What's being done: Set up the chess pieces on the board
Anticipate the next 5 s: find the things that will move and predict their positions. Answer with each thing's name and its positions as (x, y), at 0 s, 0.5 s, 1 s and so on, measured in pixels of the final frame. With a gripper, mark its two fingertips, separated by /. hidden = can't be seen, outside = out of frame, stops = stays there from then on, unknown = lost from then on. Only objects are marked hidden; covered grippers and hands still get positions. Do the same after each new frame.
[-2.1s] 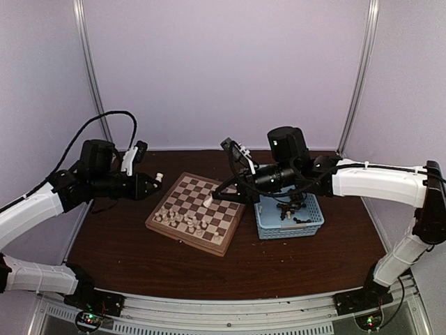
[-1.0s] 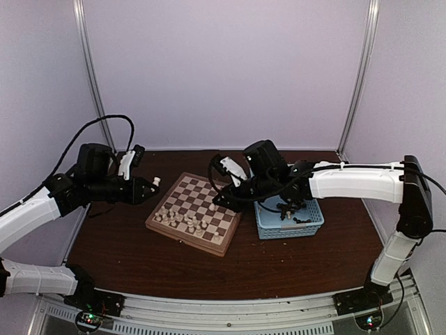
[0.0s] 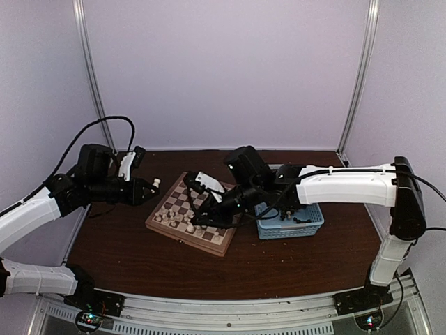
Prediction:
tall white chess piece: (191, 226) hidden hidden hidden hidden hidden hidden hidden (180, 223) stops
white chess piece: (155, 185) (151, 186) (147, 186) (143, 187) (143, 188) (143, 188) stops
robot's left gripper: (156, 191)/(158, 191) (144, 191)/(146, 191) (143, 193)/(146, 193) (144, 193)/(146, 193) (144, 194)/(146, 194) (144, 194)/(146, 194) (144, 196)/(146, 196) stops
robot's right gripper: (192, 223)/(193, 220) (180, 217)/(182, 214) (179, 214)/(181, 211) (180, 220)/(182, 217) (180, 221)/(181, 218) (180, 223)/(181, 220) (179, 224)/(182, 219) (177, 223)/(181, 216) (176, 199)/(181, 192) (187, 209)/(192, 202) (189, 222)/(194, 215)

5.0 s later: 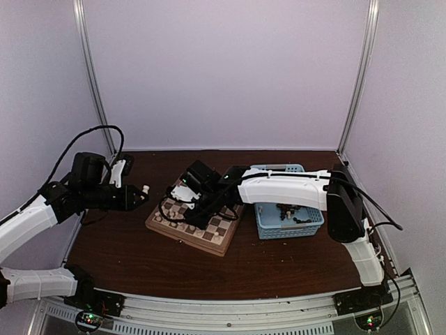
white chess piece: (145, 191) (145, 191) (145, 191) (145, 191) (155, 189) (171, 186) hidden hidden hidden hidden (184, 190)
robot's left gripper: (146, 198)/(148, 198) (146, 198)/(148, 198) (146, 198)/(148, 198) (146, 198)/(148, 198) (148, 199)/(150, 199) (170, 194)/(171, 194) (194, 187)/(197, 187) (180, 189)/(180, 191) (177, 186)/(176, 192) (181, 178)/(181, 189) (179, 163)/(192, 174)
robot's right gripper: (189, 222)/(194, 215) (190, 222)/(194, 217) (191, 222)/(193, 219) (190, 223)/(192, 219) (193, 223)/(200, 213) (198, 196)/(208, 182) (222, 203)/(232, 190) (249, 185)/(261, 173) (260, 183)/(272, 172) stops

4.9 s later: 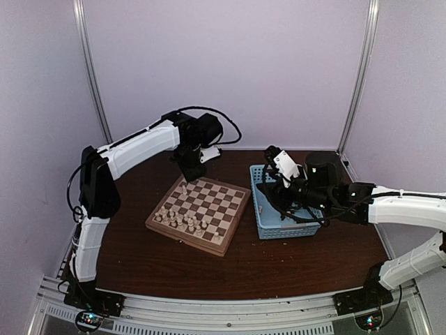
white chess piece: (184, 190) (184, 190) (184, 190) (184, 190) (184, 190) (189, 188) (201, 204) (205, 223) (206, 230) (209, 230) (208, 233)
robot's left gripper: (185, 165)/(193, 180) (173, 176)/(190, 178) (177, 177)/(191, 175) (178, 185)/(191, 183) (184, 187)/(186, 187) (186, 175)/(188, 174) (198, 199)/(200, 199) (208, 222)/(210, 223) (207, 225)/(209, 225) (209, 222)/(211, 223) (209, 227)/(210, 227)
robot's right gripper: (258, 185)/(270, 174) (257, 188)/(269, 177) (258, 188)/(270, 176) (258, 188)/(270, 176) (258, 187)/(270, 176) (258, 187)/(270, 176) (267, 180)/(280, 173) (267, 191)/(279, 184) (266, 187)/(277, 179) stops

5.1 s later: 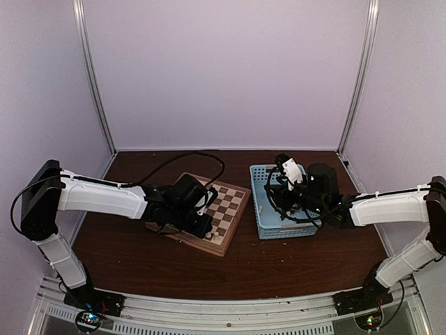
white pawn: (289, 215) (289, 215) (289, 215) (289, 215) (289, 215) (289, 215) (289, 215) (289, 215) hidden (283, 205) (265, 188)
robot's left gripper: (208, 227)/(210, 228) (207, 228)/(211, 230) (208, 223)/(214, 226) (208, 197)/(215, 200) (196, 188)/(205, 191) (188, 192)/(197, 195) (184, 192)/(193, 196) (185, 192)/(193, 196) (185, 192)/(193, 196) (192, 191)/(200, 194) (229, 184)/(242, 184)
robot's right gripper: (265, 187)/(277, 179) (265, 187)/(277, 179) (266, 188)/(277, 180) (267, 185)/(279, 179) (283, 179)/(289, 178) (284, 214)/(288, 214) (285, 215)/(289, 214) (288, 212)/(292, 211) (288, 218)/(290, 217) (289, 198)/(291, 198) (262, 195)/(263, 194)

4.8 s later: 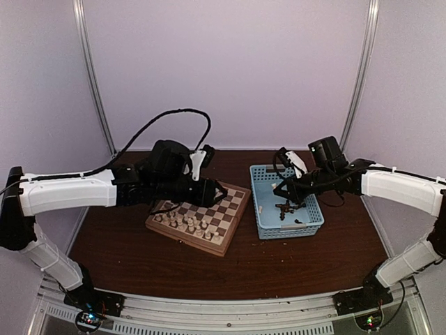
white pawn: (274, 186) (248, 193) (248, 192) (247, 193) (246, 187) (247, 166) (247, 161) (248, 161) (247, 159) (246, 159) (242, 163)
robot's left gripper: (214, 190)/(227, 193) (239, 181)/(251, 175) (244, 190)/(253, 184) (247, 191)/(250, 190) (242, 190)/(244, 188) (247, 164)/(248, 161) (246, 161)/(247, 157) (247, 159)/(248, 156) (247, 158)/(248, 155) (247, 159)/(249, 153) (197, 151)/(207, 141)
robot's right gripper: (274, 192)/(275, 191) (249, 198)/(250, 197) (249, 196)/(250, 194) (247, 197)/(248, 195) (244, 195)/(250, 187) (245, 169)/(254, 164) (247, 164)/(253, 161) (246, 166)/(251, 163) (248, 160)/(252, 158) (248, 159)/(250, 158) (244, 162)/(246, 161)

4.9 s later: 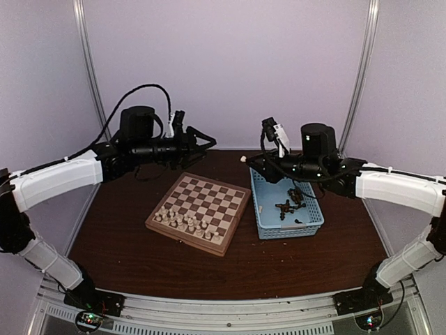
white pawn: (244, 159) (229, 188) (219, 209) (214, 223) (213, 227) stops
robot's left gripper: (208, 153)/(215, 143) (163, 156)/(179, 155) (152, 165)/(169, 167) (148, 168)/(166, 170) (148, 169)/(165, 172) stops
robot's right gripper: (247, 162)/(249, 161) (231, 188)/(233, 188) (220, 217)/(222, 216) (217, 222)/(219, 221) (217, 225)/(218, 224) (216, 225)/(217, 224) (214, 225)/(217, 223) (213, 226)/(217, 223) (213, 227)/(216, 224) (211, 226)/(214, 224) (209, 226)/(215, 221)

